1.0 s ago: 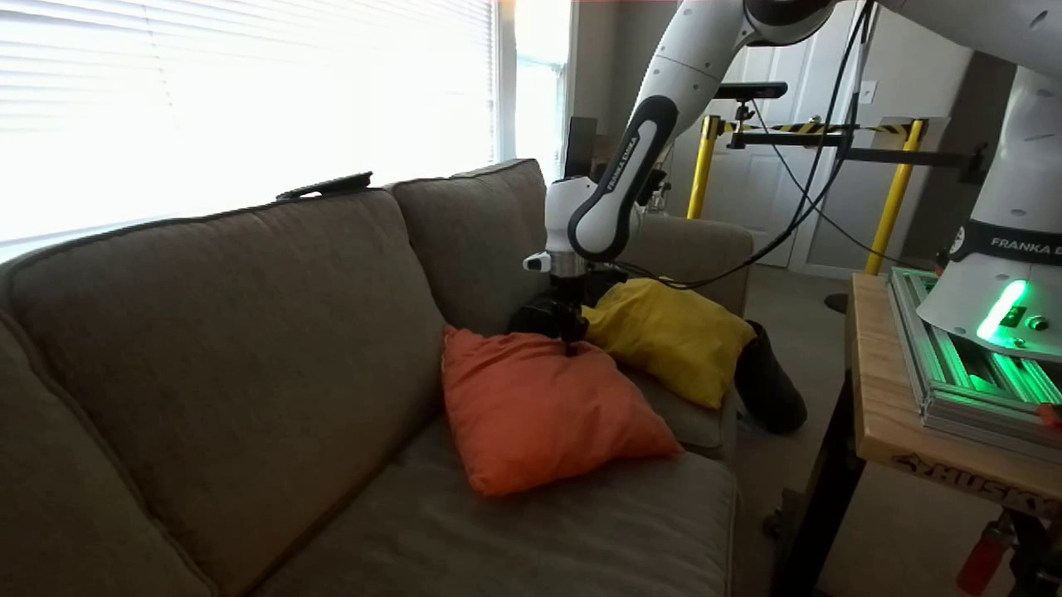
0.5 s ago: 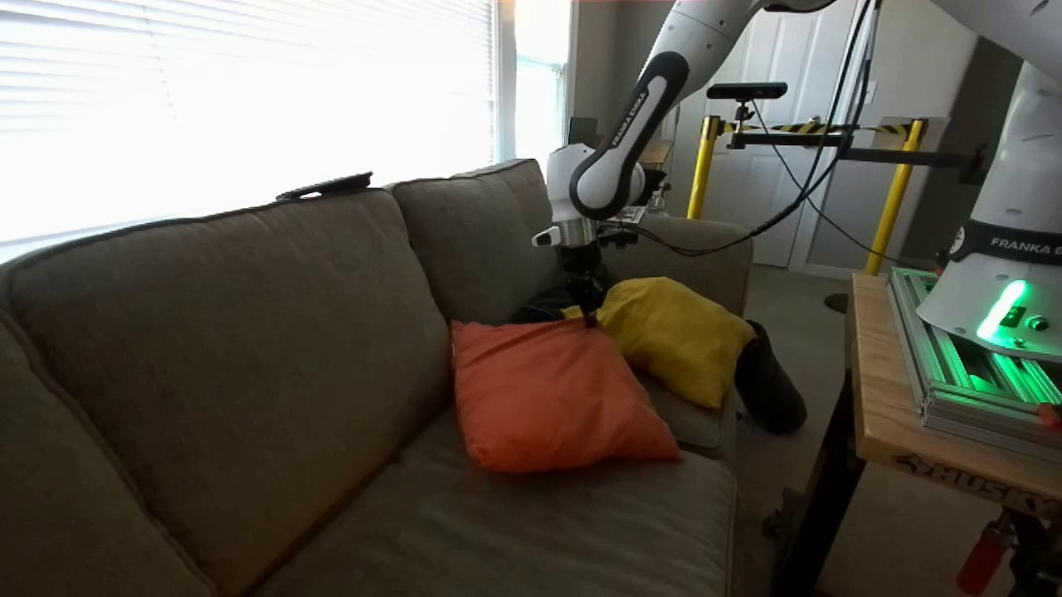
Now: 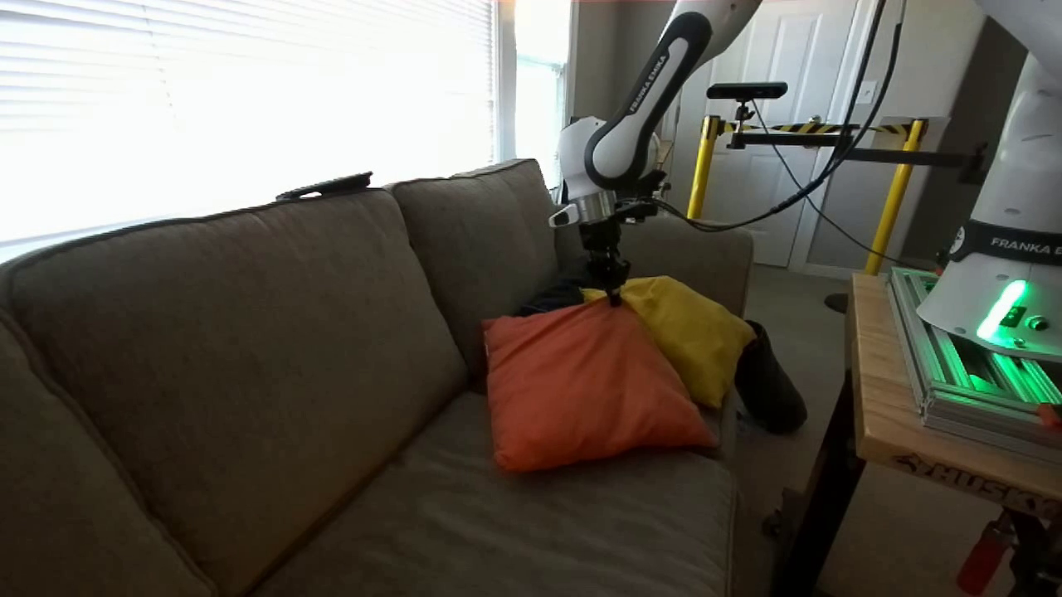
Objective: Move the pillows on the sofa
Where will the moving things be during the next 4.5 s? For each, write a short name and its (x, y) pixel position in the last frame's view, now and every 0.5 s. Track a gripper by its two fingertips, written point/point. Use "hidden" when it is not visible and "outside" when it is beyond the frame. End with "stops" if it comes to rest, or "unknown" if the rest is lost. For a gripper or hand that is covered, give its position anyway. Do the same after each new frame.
orange pillow: (584, 386) (592, 383) (611, 363) (622, 317) (632, 287) (643, 276) (650, 268) (649, 274) (640, 305) (640, 305)
gripper: (616, 304)/(616, 304) (617, 293)/(618, 293) (625, 274)/(626, 274) (634, 222)/(635, 222) (647, 196)/(647, 196) (658, 194)/(658, 194) (673, 193)/(673, 193) (675, 196)/(675, 196) (664, 198)/(661, 197) (644, 205)/(638, 205)

